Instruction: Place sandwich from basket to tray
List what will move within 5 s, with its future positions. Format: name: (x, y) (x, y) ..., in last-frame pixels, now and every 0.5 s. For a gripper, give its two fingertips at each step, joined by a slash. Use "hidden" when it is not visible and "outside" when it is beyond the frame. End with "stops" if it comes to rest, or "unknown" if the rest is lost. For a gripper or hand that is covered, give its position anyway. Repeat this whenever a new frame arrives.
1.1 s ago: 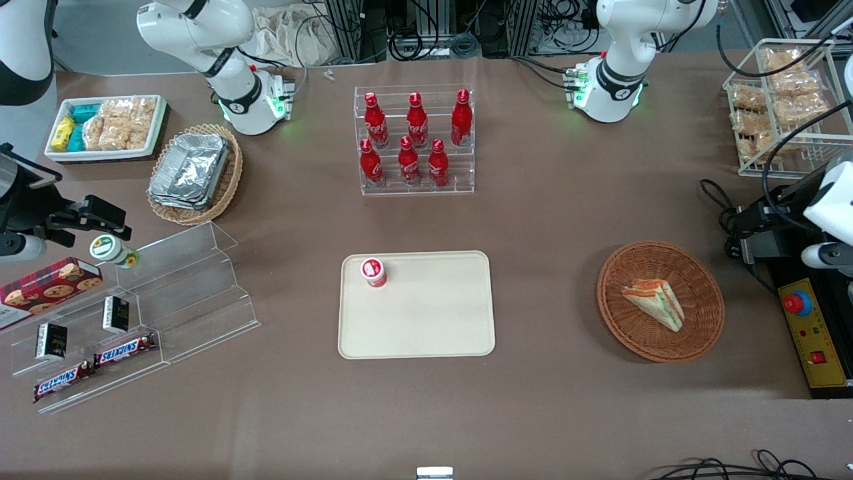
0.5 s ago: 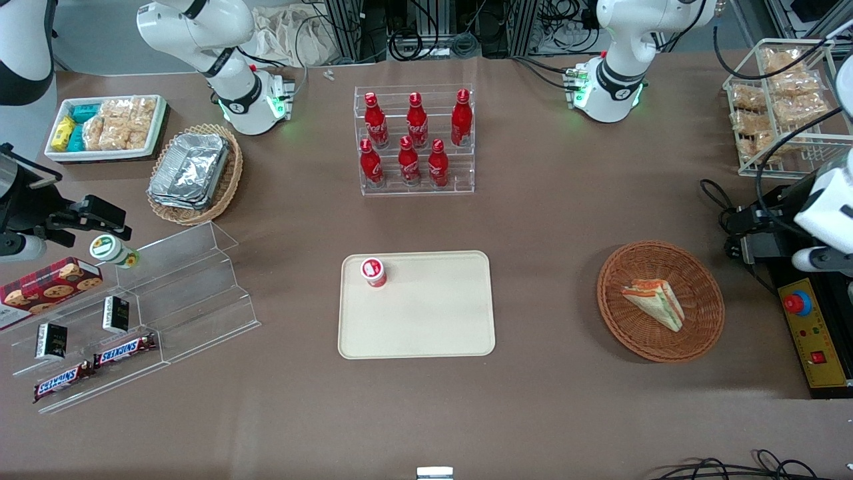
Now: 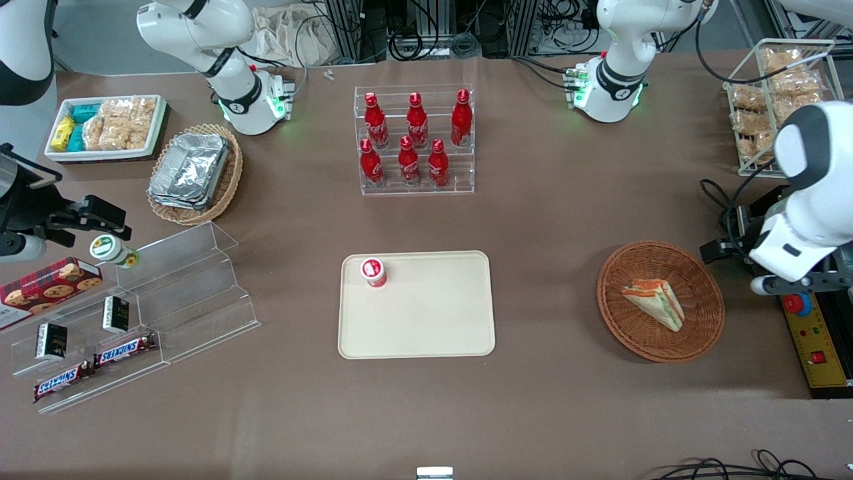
wrapped triangular sandwich: (654, 301) (654, 301) (654, 301) (654, 301) (654, 299) (670, 288) (670, 259) (628, 239) hidden hidden hidden
gripper: (706, 261)/(753, 256) (670, 281)/(709, 269) (656, 301)/(687, 282) (647, 310)/(673, 288) (650, 307)/(667, 292) (664, 299)/(671, 292) (696, 254)/(703, 249) (599, 235)/(607, 232) (527, 243)/(535, 242) (498, 284)/(505, 284) (477, 296)/(483, 296)

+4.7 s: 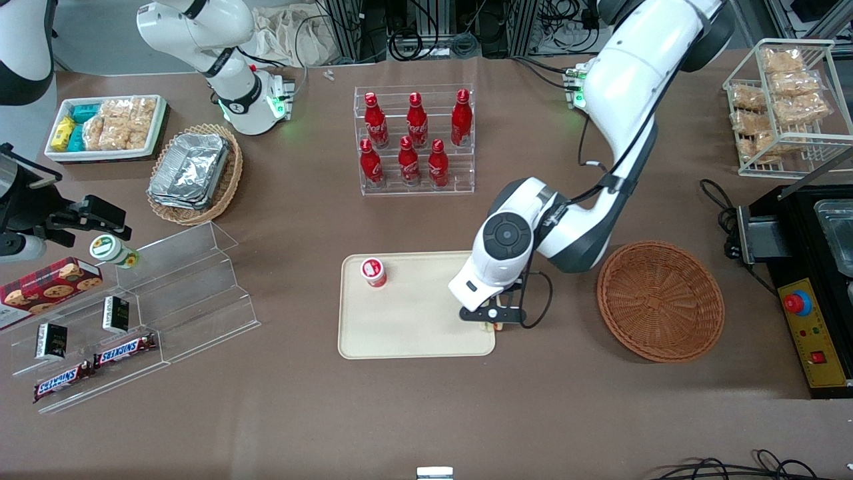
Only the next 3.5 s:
gripper: (483, 292)/(490, 292) (472, 294)/(479, 295) (462, 289)/(470, 290) (456, 290)/(485, 293) (483, 280)/(524, 282) (563, 262)/(612, 264) (661, 242)/(719, 241) (725, 234)/(783, 232)

